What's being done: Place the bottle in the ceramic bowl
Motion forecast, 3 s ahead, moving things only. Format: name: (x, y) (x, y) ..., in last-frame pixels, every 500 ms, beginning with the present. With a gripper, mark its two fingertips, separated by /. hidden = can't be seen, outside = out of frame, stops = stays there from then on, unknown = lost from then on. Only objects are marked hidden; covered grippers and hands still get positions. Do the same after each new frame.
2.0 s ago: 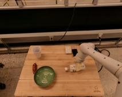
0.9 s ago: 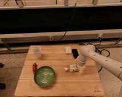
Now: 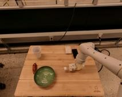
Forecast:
clear plastic bottle with white label: (75, 67) (67, 66) (59, 66) (53, 69) (50, 72) (48, 72) (47, 72)
robot's right gripper: (76, 67)/(75, 67) (68, 67)/(68, 66) (61, 67)/(60, 66) (56, 70)/(56, 69) (53, 72)/(53, 72) (54, 75)/(48, 70) (55, 75)/(45, 67)

